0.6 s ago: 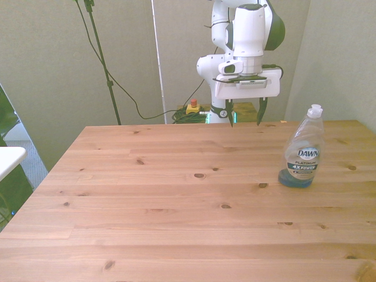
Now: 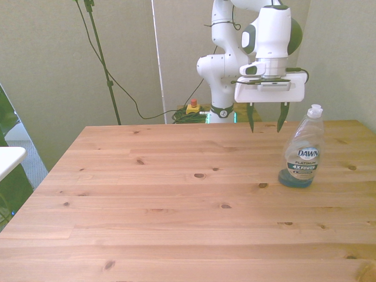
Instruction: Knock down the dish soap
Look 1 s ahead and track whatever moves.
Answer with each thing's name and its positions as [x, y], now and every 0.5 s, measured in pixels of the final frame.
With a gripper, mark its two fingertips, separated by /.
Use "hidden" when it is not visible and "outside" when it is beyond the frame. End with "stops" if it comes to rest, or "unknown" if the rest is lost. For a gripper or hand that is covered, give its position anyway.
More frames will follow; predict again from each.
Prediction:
clear Dawn dish soap bottle: [303, 152] [303, 152] [307, 161]
gripper: [251, 129]/[277, 129] [285, 133]/[305, 132] [303, 143]/[309, 143]

